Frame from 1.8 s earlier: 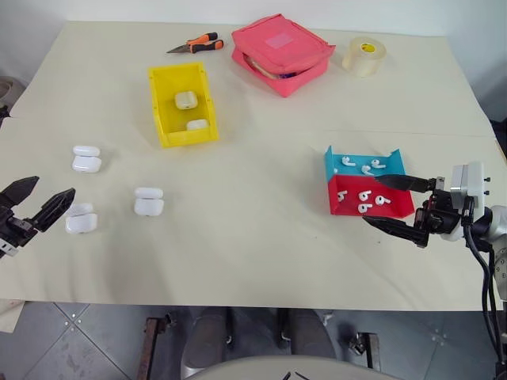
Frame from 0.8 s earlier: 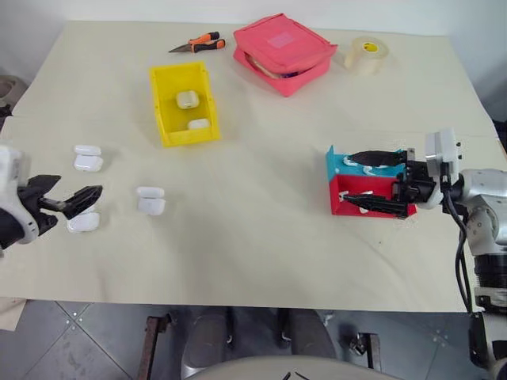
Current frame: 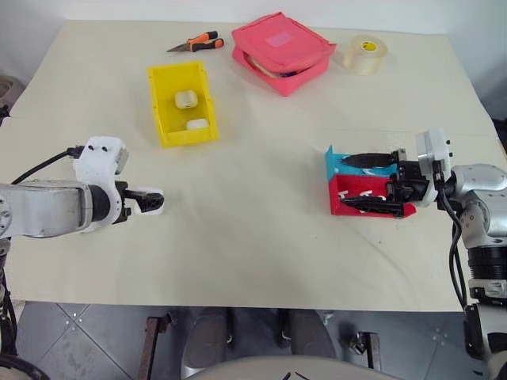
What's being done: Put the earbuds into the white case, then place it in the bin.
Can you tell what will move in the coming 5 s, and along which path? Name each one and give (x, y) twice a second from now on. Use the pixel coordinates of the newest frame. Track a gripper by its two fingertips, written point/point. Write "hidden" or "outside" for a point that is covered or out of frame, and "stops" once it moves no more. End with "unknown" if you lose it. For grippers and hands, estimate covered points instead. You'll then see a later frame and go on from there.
white earbud charging case: (149, 202) (149, 202) (150, 200) (149, 199) (151, 198) (154, 196) (163, 189) (202, 188) (249, 189) (295, 191) (308, 205)
left gripper: (133, 192)/(163, 199) (143, 193)/(169, 199) (140, 197)/(164, 205) (137, 198)/(159, 213) (139, 196)/(161, 213) (143, 192)/(166, 208) (152, 184)/(175, 199) (194, 181)/(213, 202) (244, 179)/(258, 208) (294, 177)/(303, 214) (307, 192)/(314, 228)
right gripper: (341, 160)/(339, 199) (340, 169)/(338, 207) (340, 168)/(338, 207) (341, 170)/(339, 209) (346, 170)/(343, 209) (349, 172)/(344, 210) (356, 169)/(350, 208) (372, 175)/(361, 212) (390, 183)/(374, 219) (407, 192)/(386, 225) (401, 190)/(385, 217)

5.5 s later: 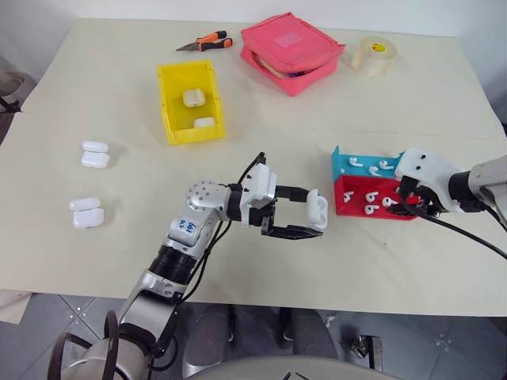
white earbud charging case: (317, 211) (318, 212) (319, 213) (319, 213) (318, 206) (320, 200) (323, 195) (321, 190) (320, 191) stops
white earbud: (389, 202) (389, 202) (389, 202) (388, 197) (379, 184) (351, 173) (328, 169) (326, 170) (325, 176) (324, 182) (323, 184)
left gripper: (317, 196)/(323, 234) (318, 198)/(324, 235) (319, 199)/(325, 236) (319, 198)/(325, 236) (318, 192)/(323, 228) (320, 187)/(325, 223) (323, 183)/(328, 218) (321, 178)/(328, 214) (320, 179)/(327, 216) stops
right gripper: (395, 191)/(386, 209) (391, 192)/(383, 209) (388, 194)/(382, 208) (387, 193)/(383, 202) (377, 180)/(373, 188) (349, 167)/(344, 178) (327, 162)/(321, 174) (326, 162)/(319, 174) (325, 168)/(317, 180) (325, 174)/(318, 187) (327, 174)/(318, 190)

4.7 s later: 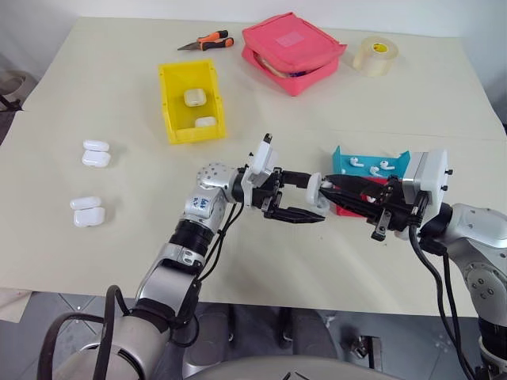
white earbud charging case: (318, 194) (316, 192) (314, 170) (299, 169) (292, 176) (293, 181) (293, 184) (291, 183) (294, 181) (307, 178) (313, 177)
white earbud: (325, 184) (322, 183) (320, 162) (304, 162) (297, 169) (299, 174) (299, 177) (297, 176) (300, 174) (314, 171) (319, 169)
white earbud: (385, 165) (385, 165) (385, 165) (383, 163) (383, 163) (383, 163) (381, 162) (379, 161) (376, 141) (348, 138) (326, 173)
left gripper: (319, 182)/(326, 218) (317, 179)/(322, 215) (314, 159)/(322, 193) (298, 158)/(307, 192) (292, 164)/(300, 199) (293, 169)/(302, 205) (293, 171)/(301, 208) (292, 170)/(299, 207) (294, 170)/(303, 205) (307, 166)/(315, 202) (312, 165)/(319, 202)
right gripper: (325, 177)/(318, 189) (328, 173)/(318, 190) (346, 179)/(335, 197) (398, 147)/(389, 161) (389, 147)/(380, 159) (386, 154)/(378, 166) (380, 158)/(374, 165) (379, 158)/(373, 164) (376, 137)/(370, 144) (349, 134)/(341, 143) (328, 169)/(320, 177)

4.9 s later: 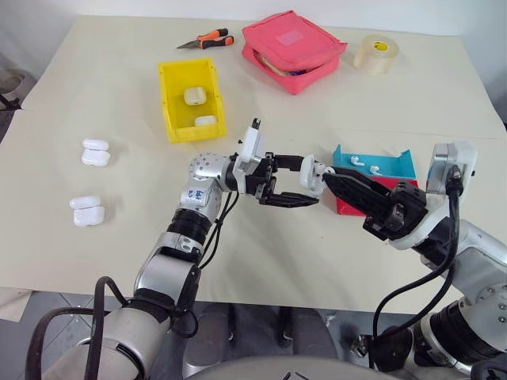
white earbud: (328, 171) (318, 179) (315, 185) (315, 188) (315, 186) (315, 184) (315, 184) stops
right gripper: (330, 167)/(322, 176) (321, 175)/(313, 184) (316, 181)/(309, 190) (316, 183)/(309, 193) (317, 182)/(309, 191) (317, 180)/(309, 188) (318, 179)/(309, 188) (321, 178)/(311, 188) (324, 176)/(312, 188) (326, 176)/(313, 189) (326, 182)/(314, 196)

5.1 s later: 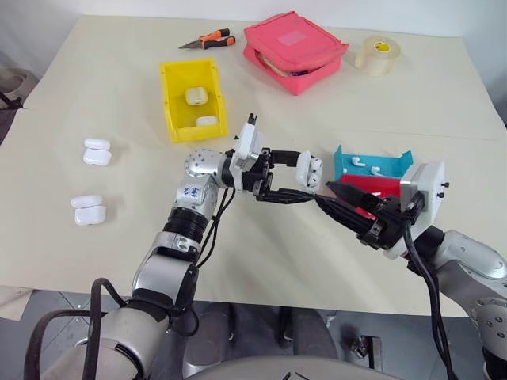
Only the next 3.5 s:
white earbud charging case: (309, 172) (312, 176) (315, 181) (318, 172) (314, 169) (293, 103) (209, 59) (206, 88)
white earbud: (315, 165) (318, 170) (321, 176) hidden hidden hidden hidden hidden
white earbud: (314, 180) (316, 183) (318, 189) hidden hidden hidden hidden hidden
left gripper: (309, 159)/(315, 196) (313, 163)/(315, 199) (316, 168)/(314, 203) (321, 157)/(316, 192) (318, 154)/(313, 187) (288, 91)/(303, 121) (194, 56)/(227, 65) (191, 80)/(232, 87)
right gripper: (326, 184)/(314, 197) (337, 168)/(330, 178) (352, 150)/(349, 155) (304, 167)/(303, 171) (342, 160)/(341, 164) (360, 150)/(355, 162) (384, 154)/(366, 191) (385, 144)/(368, 181)

